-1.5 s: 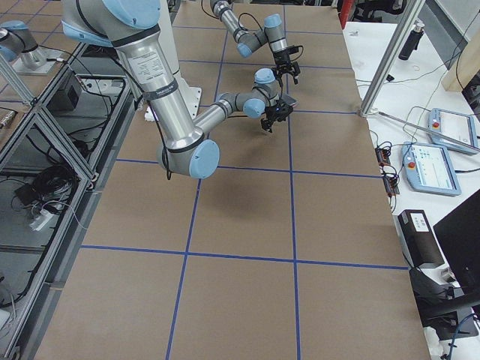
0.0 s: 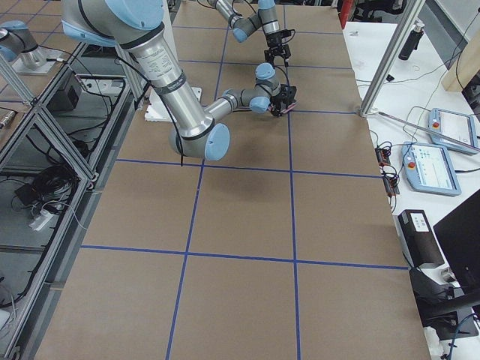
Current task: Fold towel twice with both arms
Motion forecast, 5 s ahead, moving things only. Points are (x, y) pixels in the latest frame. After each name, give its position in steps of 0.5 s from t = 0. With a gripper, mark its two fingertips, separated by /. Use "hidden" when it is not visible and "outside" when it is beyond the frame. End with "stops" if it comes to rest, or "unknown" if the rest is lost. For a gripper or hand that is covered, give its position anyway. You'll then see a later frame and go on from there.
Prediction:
robot's left gripper: (274, 70)/(287, 67) (274, 70)/(286, 68) (274, 71)/(286, 68) (274, 71)/(286, 68) (274, 71)/(286, 68) (274, 71)/(286, 68) (274, 71)/(286, 68) (274, 71)/(286, 68) (274, 72)/(287, 69) (277, 75)/(289, 72) (281, 77)/(294, 74)
robot's right gripper: (285, 104)/(281, 115) (286, 106)/(283, 115) (286, 107)/(284, 114) (287, 108)/(284, 114) (286, 110)/(285, 112) (287, 107)/(287, 107) (285, 106)/(285, 106) (281, 107)/(281, 107) (280, 108)/(280, 108) (280, 106)/(278, 110) (279, 106)/(276, 112)

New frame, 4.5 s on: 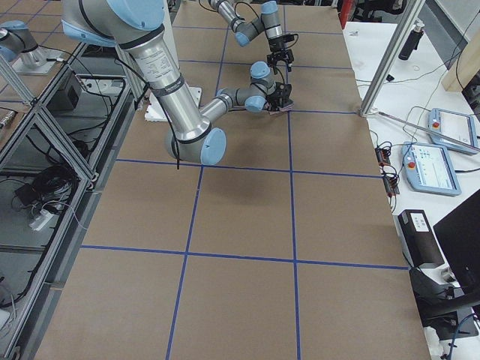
robot's left gripper: (277, 75)/(289, 72) (282, 78)/(295, 75) (283, 89)/(295, 85) (277, 97)/(288, 93) (275, 98)/(286, 94) (273, 96)/(284, 93) (269, 92)/(280, 89) (277, 76)/(287, 73) (283, 55)/(288, 57) (286, 27)/(285, 35) (280, 7)/(279, 13)
robot's right gripper: (279, 106)/(278, 110) (279, 106)/(276, 113) (283, 106)/(277, 122) (285, 107)/(278, 123) (285, 107)/(279, 123) (286, 108)/(279, 124) (286, 109)/(279, 125) (295, 117)/(289, 134) (304, 148)/(301, 167) (297, 191)/(299, 212) (287, 223)/(289, 246)

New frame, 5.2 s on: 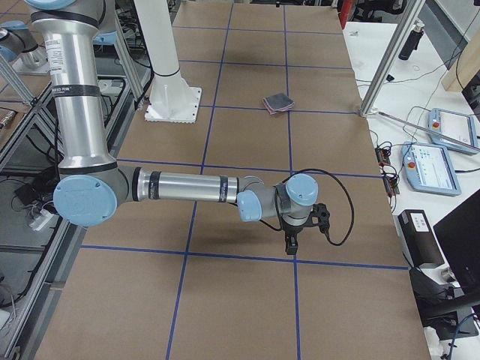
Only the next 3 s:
robot's left gripper: (277, 2)/(276, 8) outside/(273, 5) outside/(269, 5) stops
robot's right gripper: (286, 226)/(288, 250) (287, 219)/(288, 244) (286, 210)/(287, 234) (284, 203)/(285, 227) (282, 206)/(285, 230) (282, 209)/(284, 233) (282, 210)/(284, 234)

